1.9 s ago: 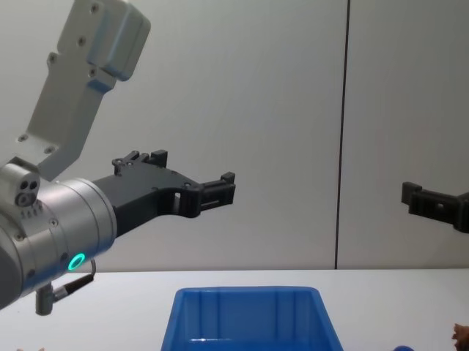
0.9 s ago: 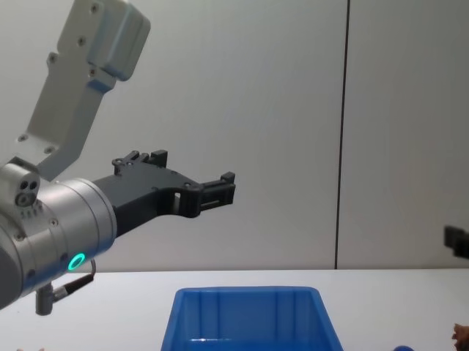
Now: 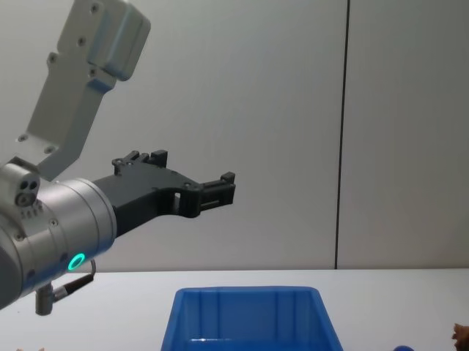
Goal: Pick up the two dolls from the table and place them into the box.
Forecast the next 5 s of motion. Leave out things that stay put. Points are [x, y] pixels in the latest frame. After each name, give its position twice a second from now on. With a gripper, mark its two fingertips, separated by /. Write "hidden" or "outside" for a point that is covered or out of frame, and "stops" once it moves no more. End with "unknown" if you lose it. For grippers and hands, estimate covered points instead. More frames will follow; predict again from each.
brown toy lion: [462, 339] [462, 339] [463, 338] [460, 322] [445, 294] [382, 261] [295, 273] hidden hidden hidden hidden
right gripper: outside outside outside outside [443, 312]/[458, 300] [375, 277]/[398, 265] [292, 292]/[316, 279] [262, 320]/[302, 293] [294, 309]/[346, 279] [349, 320]/[403, 294] [374, 337]/[428, 319]

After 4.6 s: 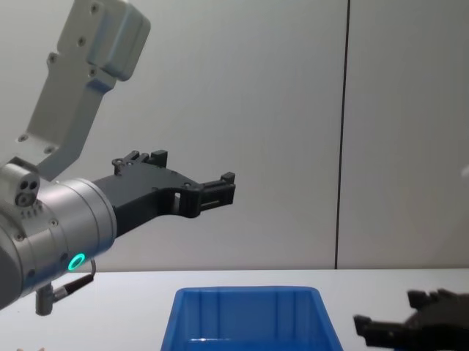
round blue toy: [403, 349] [403, 349] [401, 346] [396, 341] [392, 335] [347, 294] [279, 313] hidden hidden hidden hidden
left gripper: [160, 156]/[229, 178] [160, 156]/[229, 178] [160, 156]/[229, 178] [160, 156]/[229, 178] [160, 156]/[229, 178] [160, 156]/[229, 178] [160, 156]/[229, 178] [160, 156]/[229, 178] [155, 160]/[224, 183] [149, 165]/[219, 188] [108, 212]/[182, 235]
right gripper: [361, 324]/[415, 298] [378, 341]/[431, 324] [387, 347]/[435, 336] [385, 336]/[420, 327] [383, 326]/[405, 318] [339, 284]/[360, 276] [270, 302]/[290, 290] [264, 311]/[304, 284] [306, 304]/[352, 279] [349, 298]/[399, 274] [365, 296]/[417, 273]

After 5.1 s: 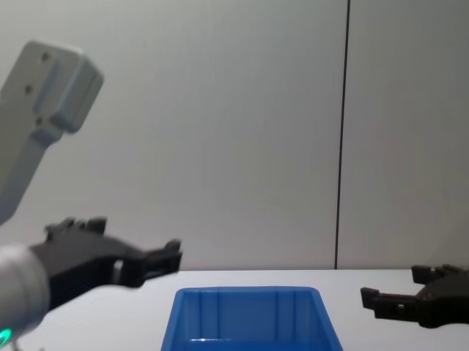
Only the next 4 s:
pink toy pig: [31, 350] hidden hidden hidden [31, 350] [35, 346] [43, 333] [120, 270] [210, 314]
left gripper: [98, 223]/[174, 246] [32, 309]/[115, 329] outside outside outside outside [15, 337]/[48, 350] [95, 274]/[124, 288] [168, 234]/[206, 253]

